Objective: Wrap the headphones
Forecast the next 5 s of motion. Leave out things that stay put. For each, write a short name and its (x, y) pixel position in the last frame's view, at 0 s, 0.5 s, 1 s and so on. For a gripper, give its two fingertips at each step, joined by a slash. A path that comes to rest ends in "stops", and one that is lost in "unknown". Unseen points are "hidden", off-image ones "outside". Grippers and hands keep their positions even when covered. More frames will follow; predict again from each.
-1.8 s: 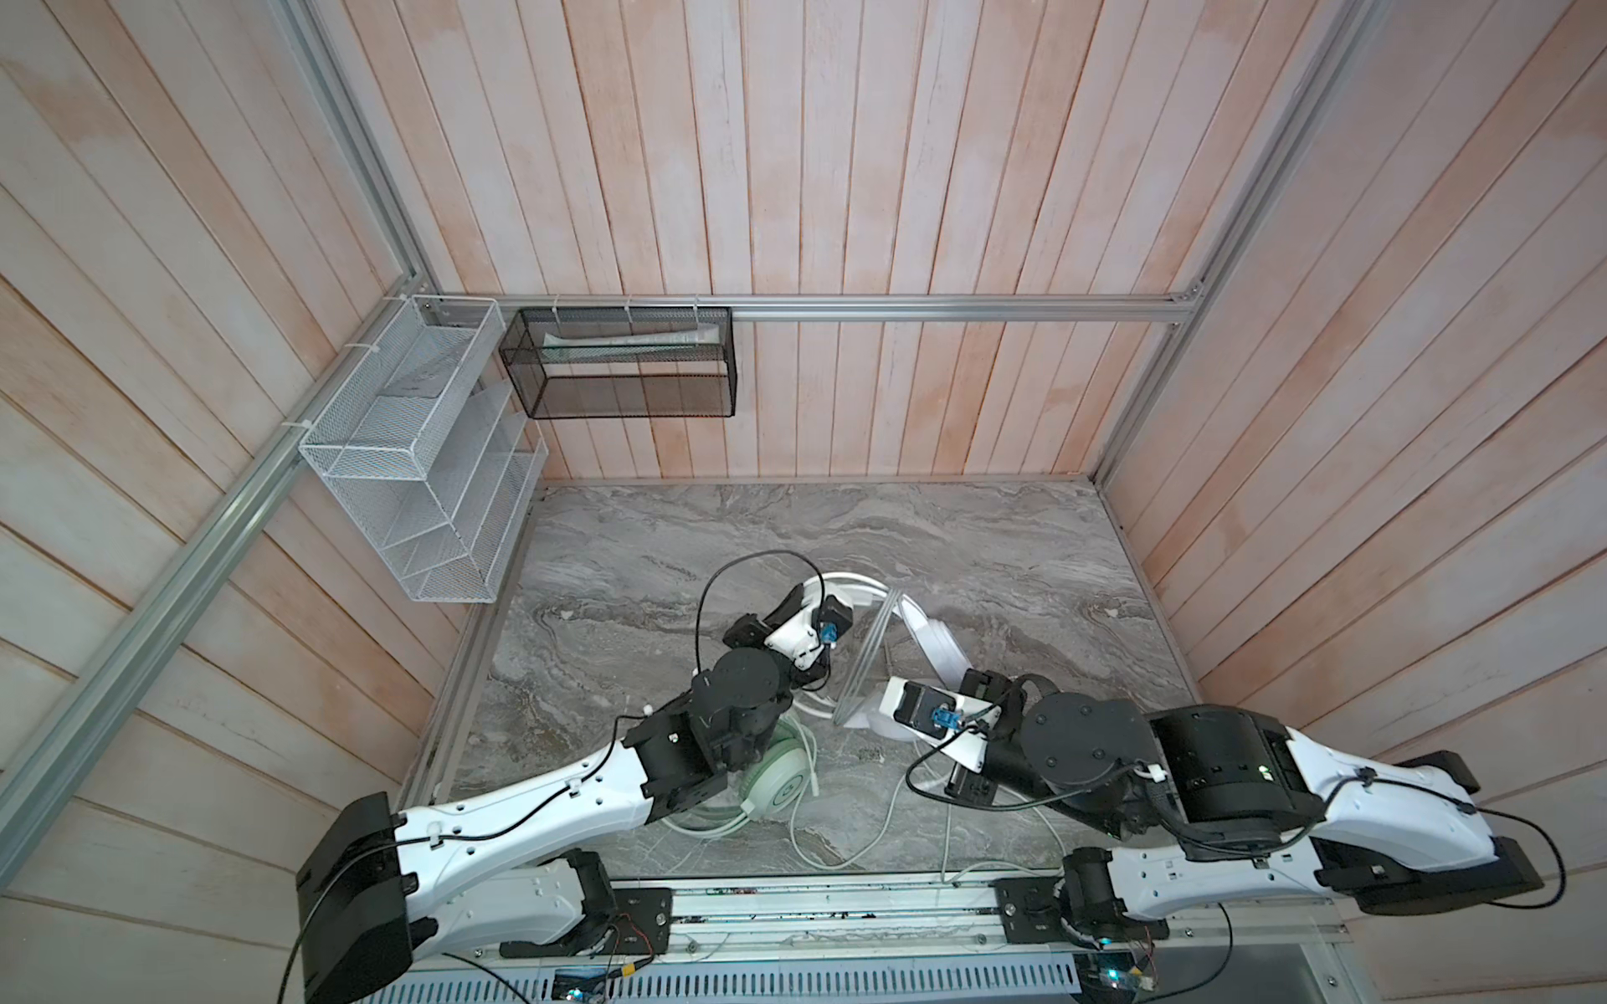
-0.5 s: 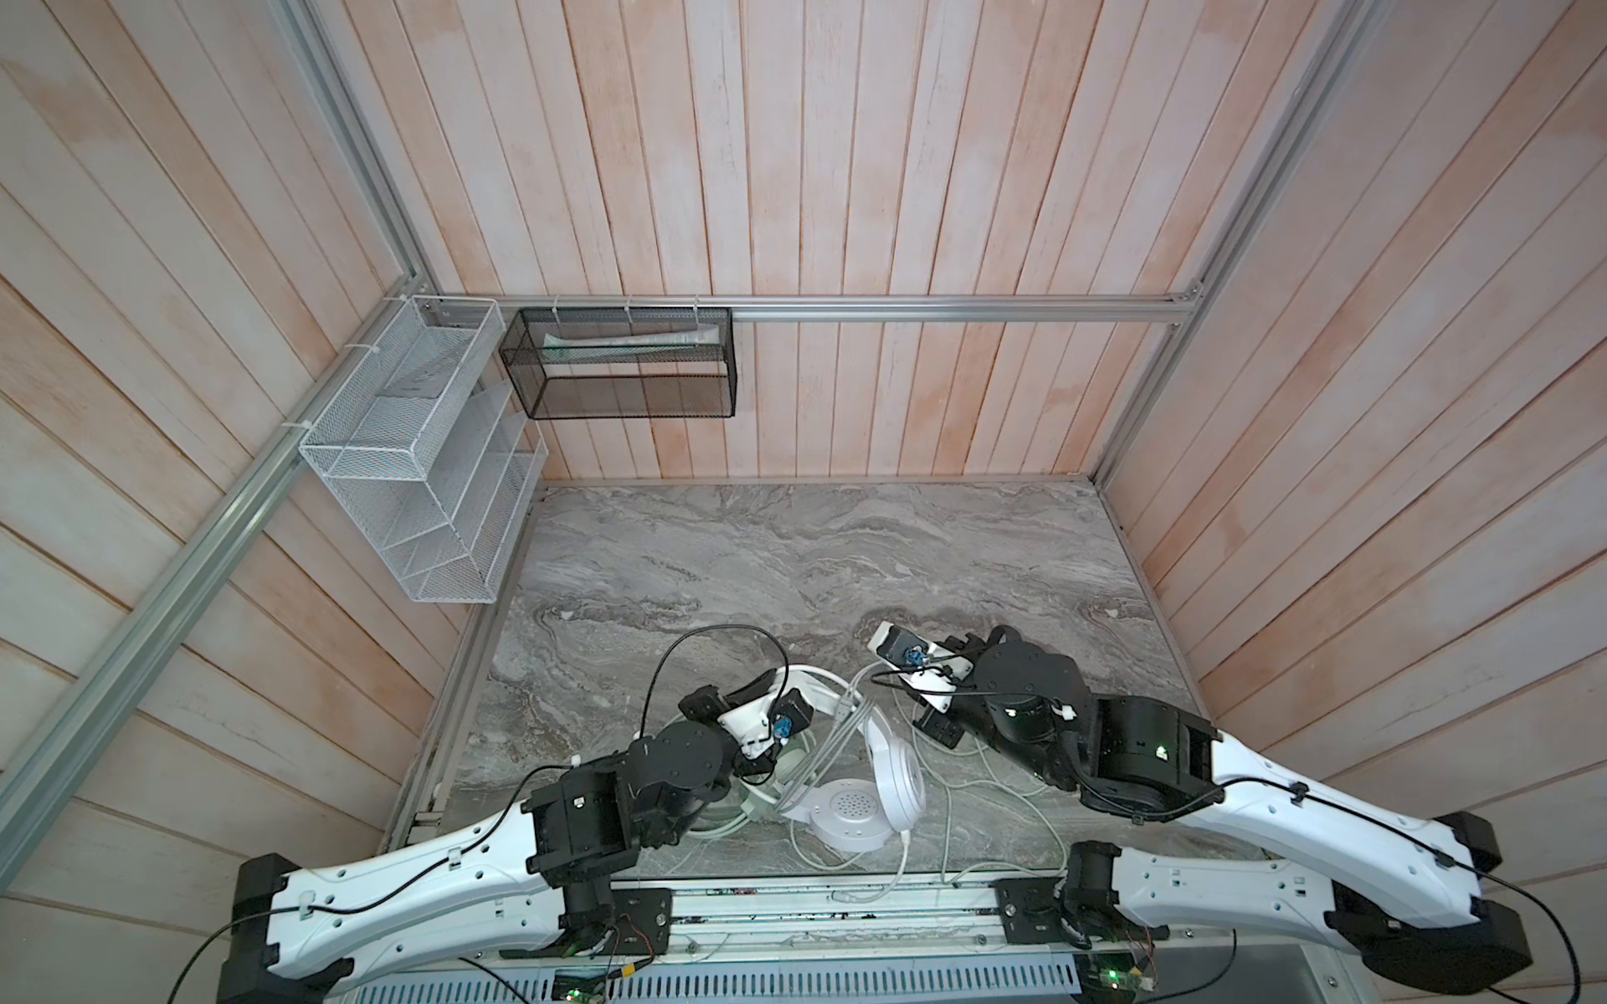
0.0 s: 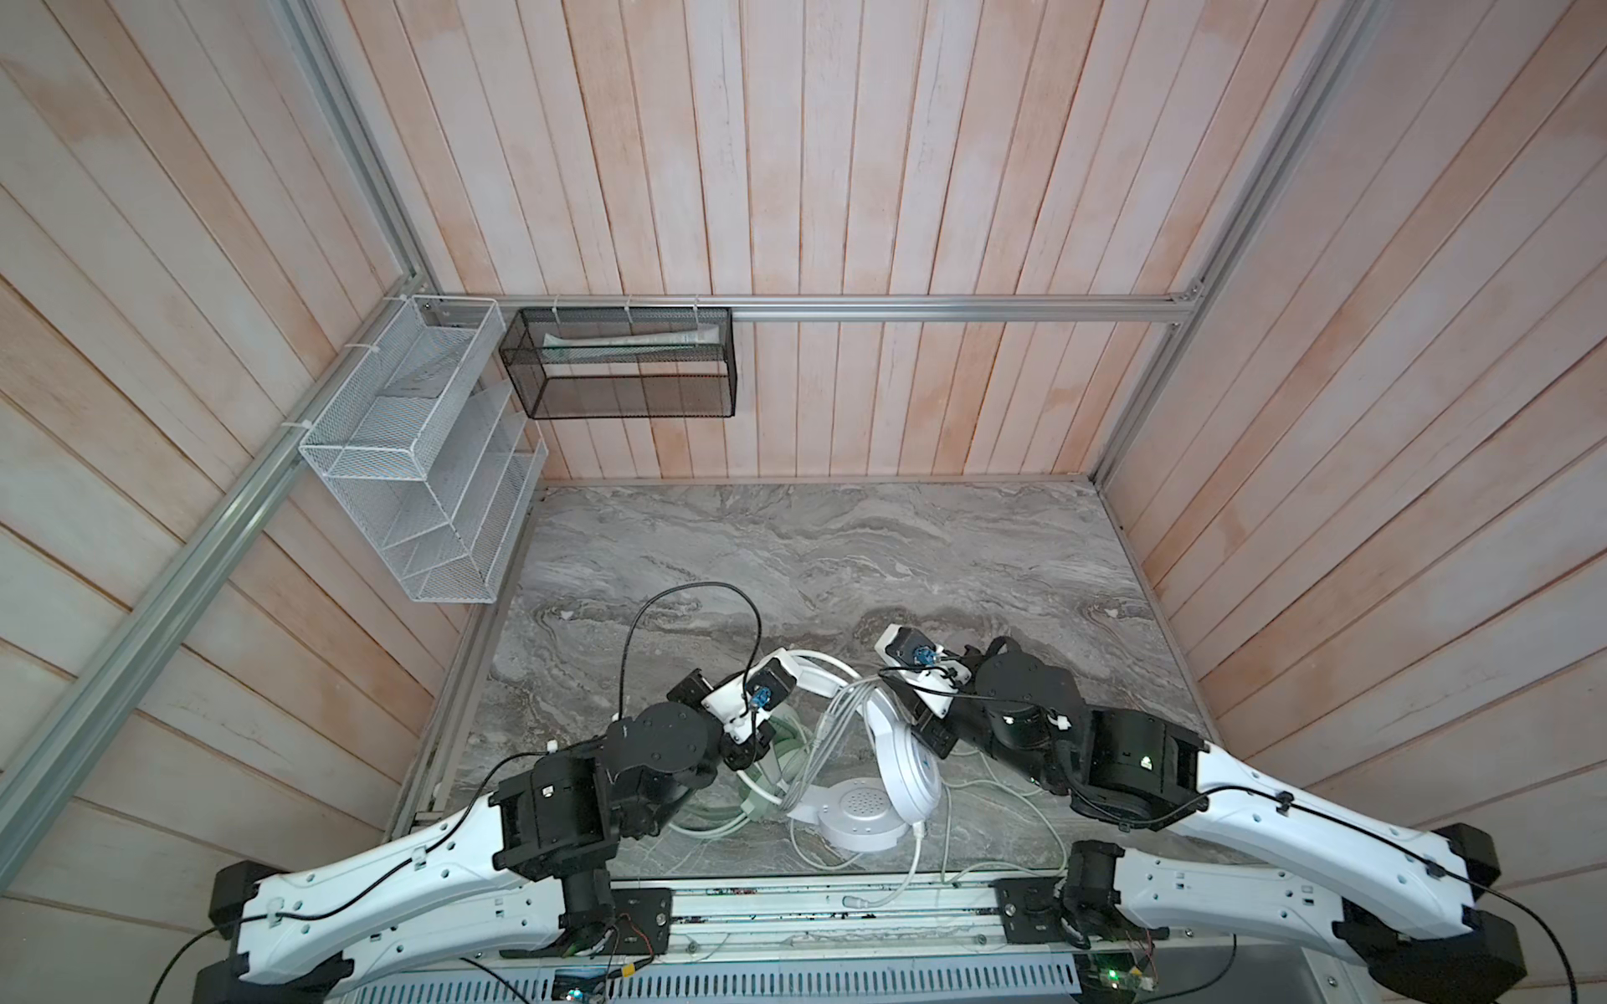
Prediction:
white headphones: (844, 750) (829, 715) (824, 668) (820, 620) (816, 572) stops
left gripper: (756, 735)/(766, 750) (741, 683)/(751, 698) (747, 642)/(753, 657) (752, 601)/(756, 616) (758, 560)/(758, 575) (755, 565)/(755, 580) (743, 565)/(746, 587) (726, 561)/(734, 595) (709, 559)/(722, 604) (689, 584)/(705, 631) (662, 641)/(690, 684)
right gripper: (886, 685)/(901, 708) (901, 668)/(939, 655) (924, 663)/(968, 653) (947, 659)/(998, 650) (969, 655)/(1027, 648) (959, 659)/(1018, 651) (951, 662)/(1010, 654) (946, 665)/(1002, 657) (942, 668)/(995, 660) (943, 668)/(999, 660) (934, 676)/(987, 666)

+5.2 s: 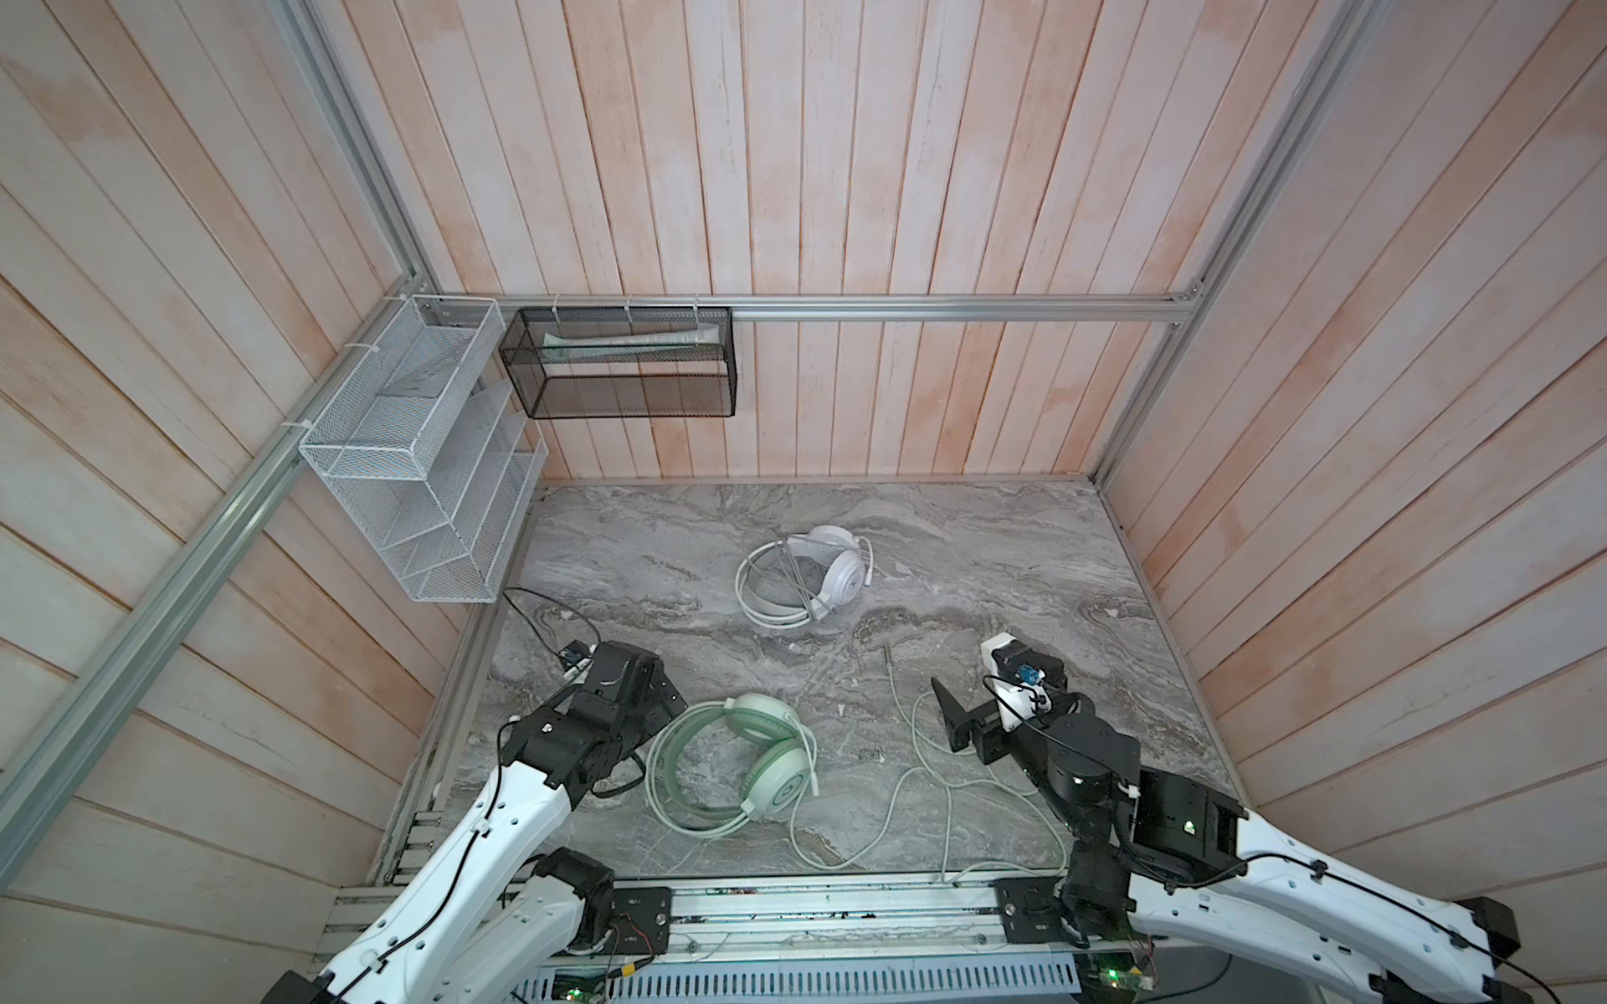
mint green headphones: (733, 766) (733, 766) (733, 766) (733, 766) (737, 760) (746, 741) (767, 685) (767, 627) (756, 586) (753, 607) (749, 627)
left gripper: (658, 663)/(686, 708) (670, 710)/(691, 743) (669, 730)/(689, 761) (666, 749)/(684, 777) (668, 758)/(682, 778) (674, 747)/(684, 762) (689, 687)/(698, 702) (677, 629)/(684, 644) (651, 589)/(656, 604) (654, 605)/(658, 620) (657, 619)/(661, 634)
right gripper: (932, 680)/(987, 670) (924, 688)/(979, 675) (923, 691)/(979, 677) (921, 693)/(979, 678) (921, 693)/(979, 678) (922, 691)/(982, 675) (925, 683)/(991, 664) (898, 711)/(956, 676) (857, 750)/(898, 699) (825, 756)/(853, 721) (789, 766)/(806, 746)

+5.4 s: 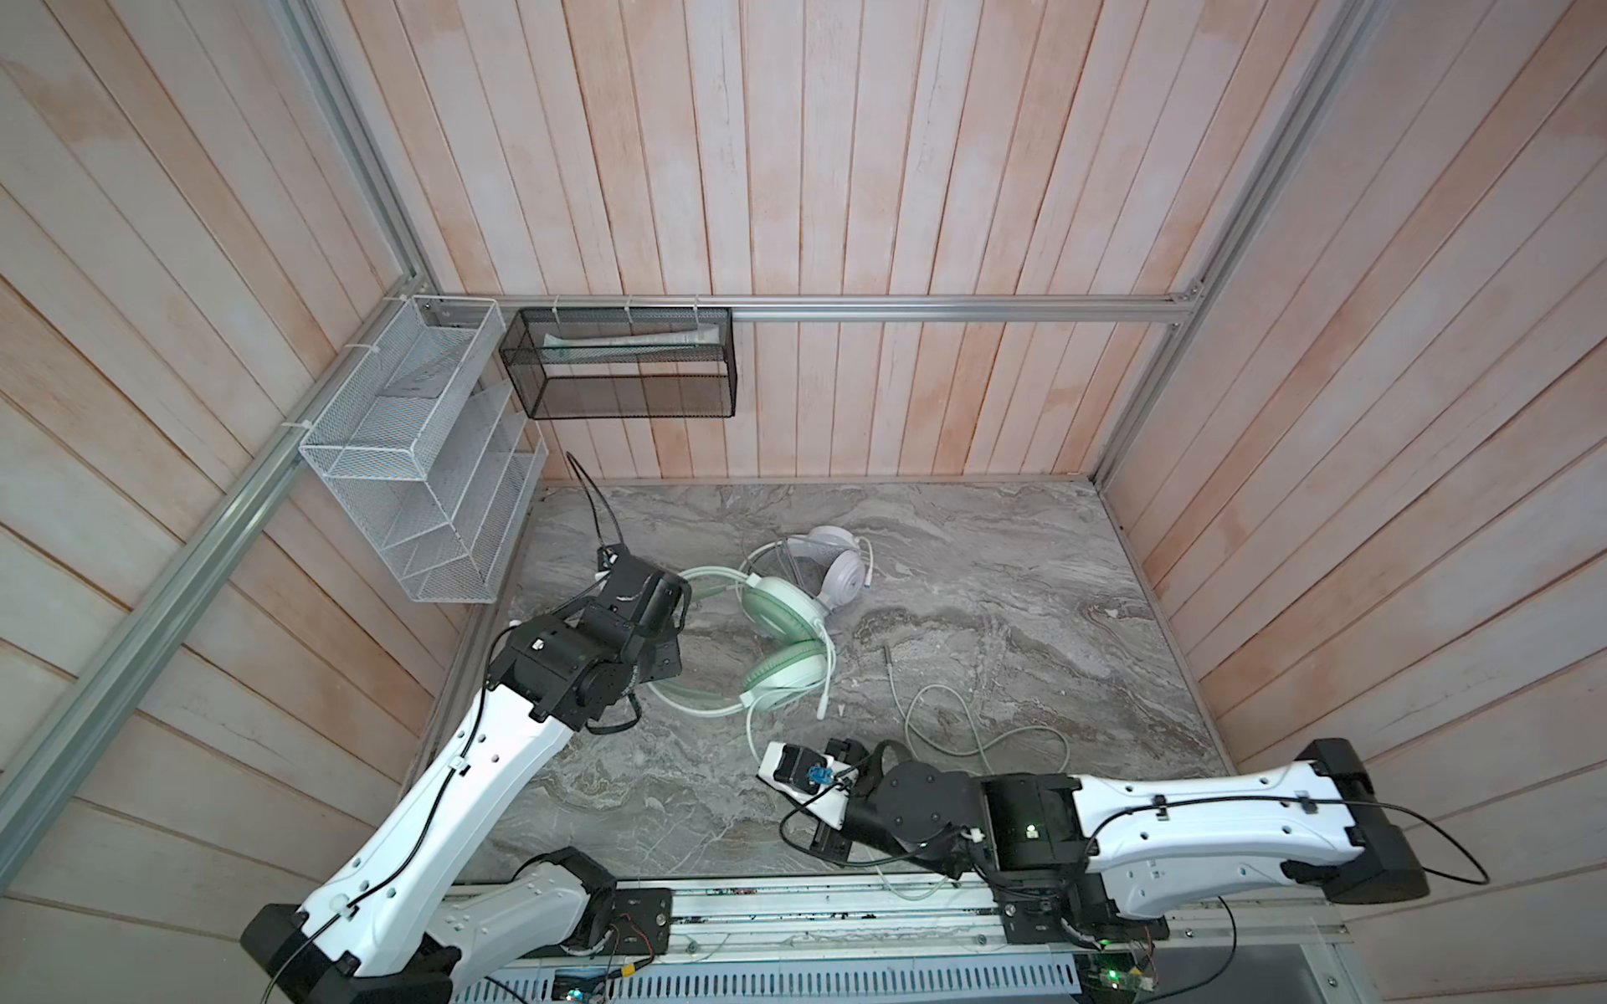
mint green headphones: (746, 643) (767, 695) (781, 729) (786, 737) (793, 734) (795, 715) (780, 675) (756, 630) (761, 616) (765, 603) (761, 595)
left gripper: (660, 630)/(663, 645) (678, 664)/(681, 679) (691, 688)/(694, 703) (696, 691)/(698, 706) (701, 672)/(700, 689) (703, 642)/(698, 659) (686, 619)/(682, 634) (660, 605)/(658, 620) stops
right gripper: (761, 773)/(768, 766) (828, 691)/(834, 684) (856, 640)/(861, 632) (842, 636)/(847, 629) (838, 651)/(845, 642) (859, 665)/(871, 645) (870, 696)/(891, 659) (851, 745)/(879, 695) (822, 764)/(842, 729) (793, 782)/(805, 763) (768, 802)/(775, 792)

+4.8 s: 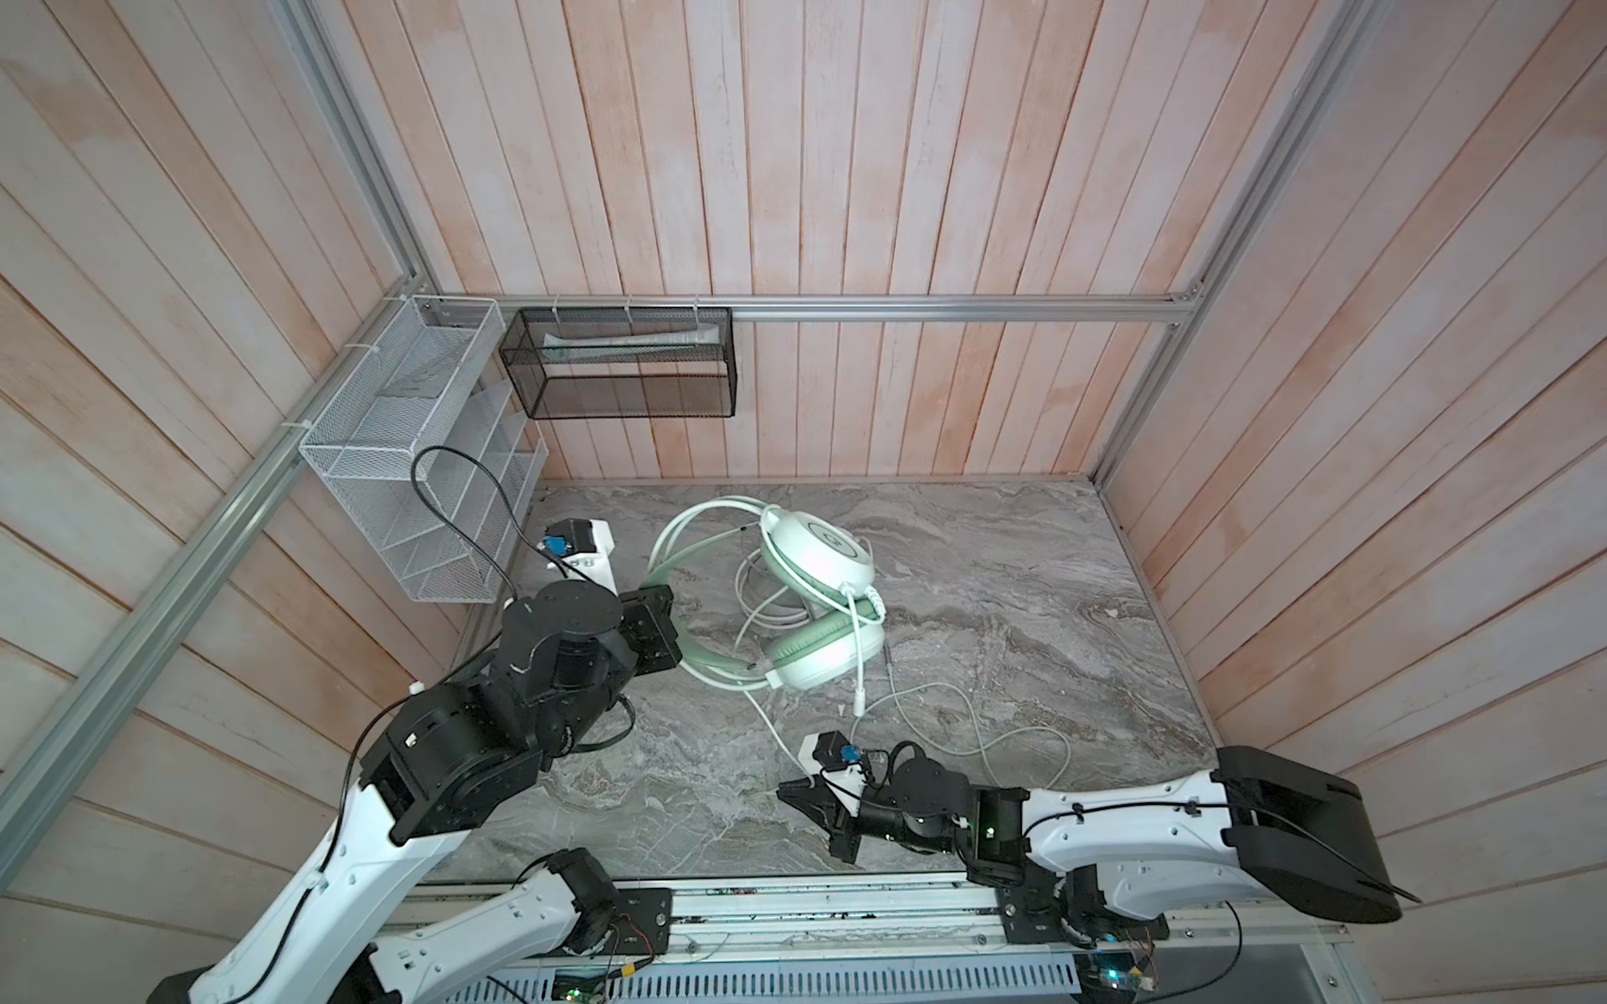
mint green headphones: (768, 595) (751, 595) (748, 643) (748, 655) (748, 660) (753, 666) (764, 682) (776, 687) stops
left gripper: (665, 597)/(668, 615) (653, 595)/(658, 612) (663, 635)/(665, 650) (663, 648)/(665, 663) (663, 650)/(665, 665) (667, 656)/(670, 671) (678, 670)/(683, 685) (696, 677)/(702, 692) stops
right gripper: (776, 793)/(783, 783) (756, 816)/(763, 806) (783, 771)/(788, 761) (800, 781)/(805, 771) (800, 785)/(804, 775) (808, 750)/(813, 740) (806, 713)/(811, 703) (792, 705)/(797, 695) (772, 715)/(777, 705) (788, 693)/(794, 683) (824, 649)/(829, 640)

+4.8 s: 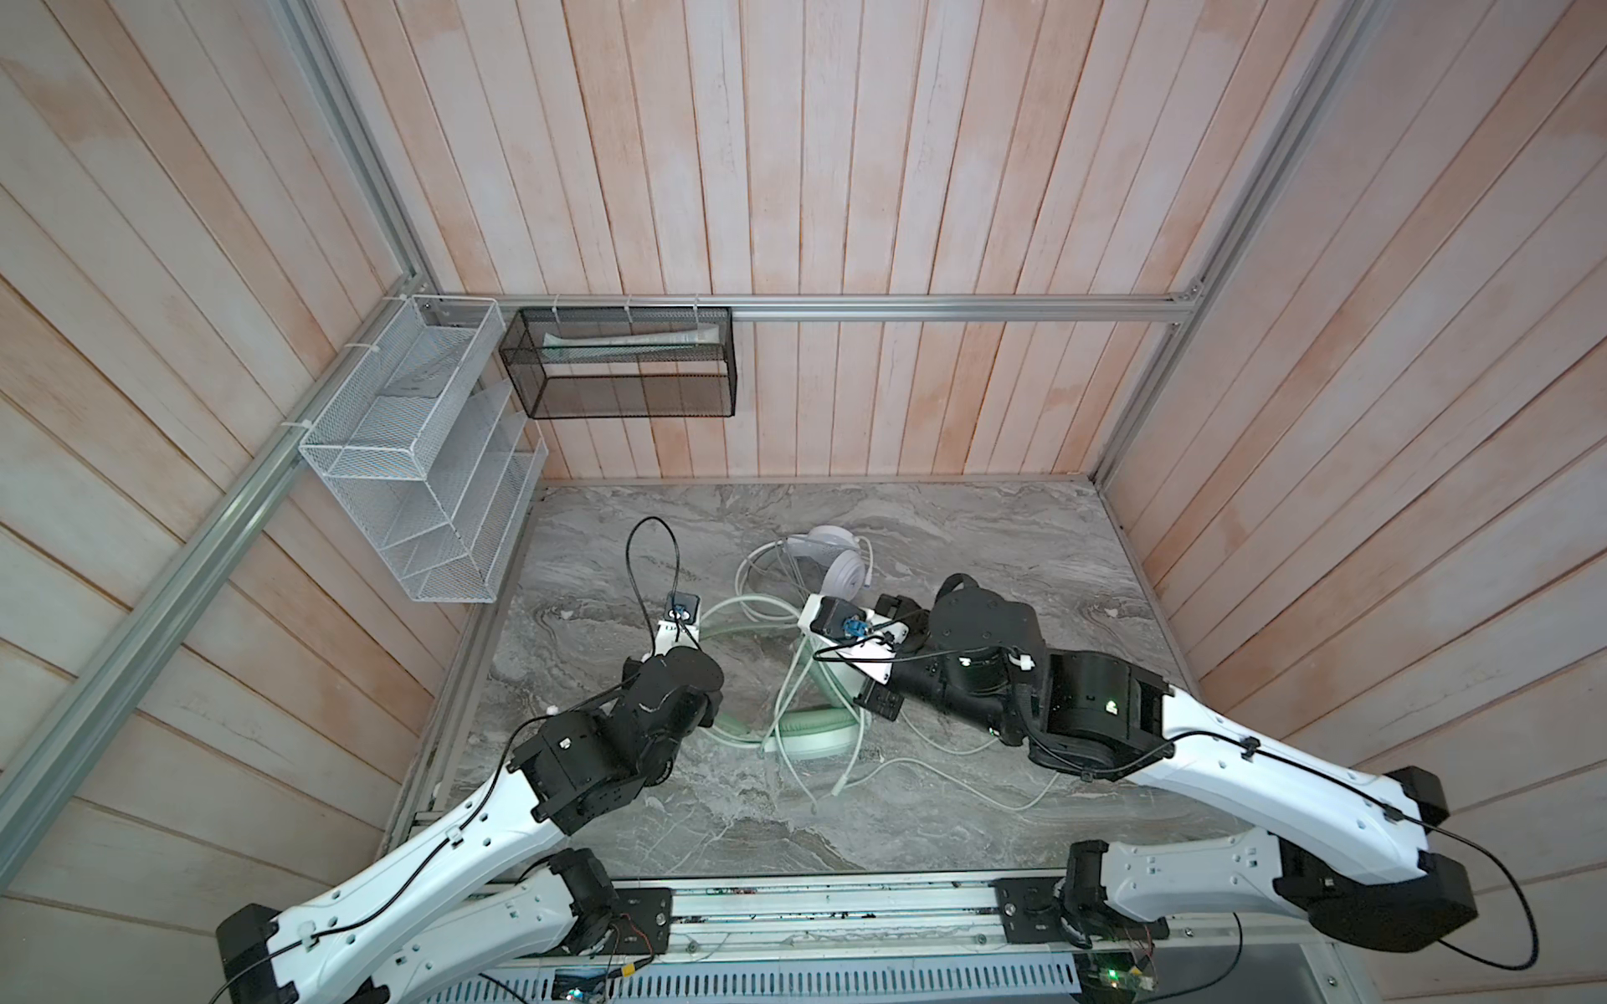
mint green headphones: (781, 680) (785, 680) (786, 678) (799, 645) (799, 660) (815, 678) (812, 688) (808, 702) (806, 696) (801, 673) (796, 650)
left gripper: (700, 670)/(706, 685) (704, 672)/(709, 687) (706, 670)/(711, 685) (711, 650)/(716, 665) (716, 655)/(721, 670) (728, 677)/(733, 692) (721, 676)/(725, 691) (715, 660)/(713, 676) (713, 640)/(708, 657) (708, 619)/(704, 635) (703, 597)/(700, 612)
right gripper: (819, 655)/(824, 645) (831, 641)/(836, 633) (831, 673)/(836, 665) (924, 633)/(932, 627) (921, 607)/(929, 600) (893, 579)/(899, 571) (866, 572)/(873, 564) (849, 581)/(856, 573) (851, 605)/(859, 596) (864, 637)/(871, 628) (876, 670)/(884, 660)

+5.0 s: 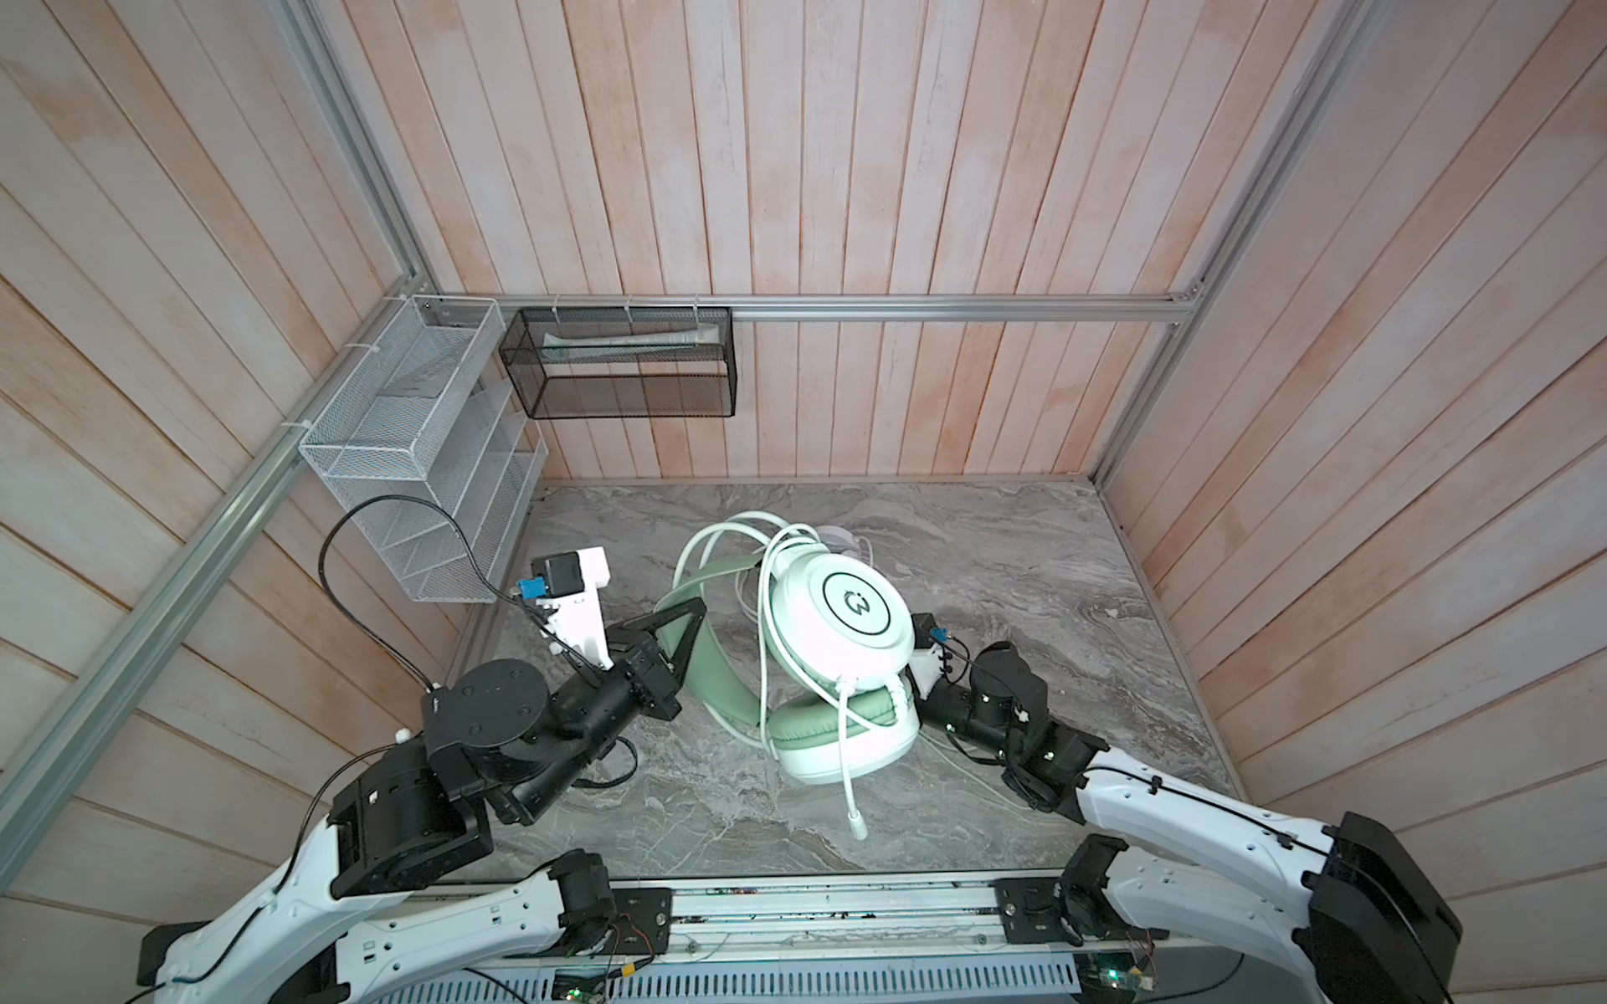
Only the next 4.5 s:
mint green headphones: (796, 650) (790, 627) (783, 603) (785, 598) (817, 667) (830, 712) (820, 722) (814, 717) (796, 685) (799, 671)
left gripper: (703, 597)/(700, 612) (703, 589)/(702, 604) (703, 581)/(704, 596) (708, 589)/(711, 604) (733, 662)/(737, 677) (740, 706)/(744, 721) (723, 696)/(725, 712) (708, 664)/(707, 681) (686, 630)/(683, 645) (686, 612)/(683, 629)
right gripper: (876, 670)/(884, 660) (840, 705)/(847, 696) (803, 740)/(810, 732) (783, 750)/(791, 742) (832, 658)/(839, 650) (859, 603)/(867, 596) (856, 614)/(864, 606) (863, 633)/(870, 625) (879, 653)/(886, 643) (879, 699)/(886, 689)

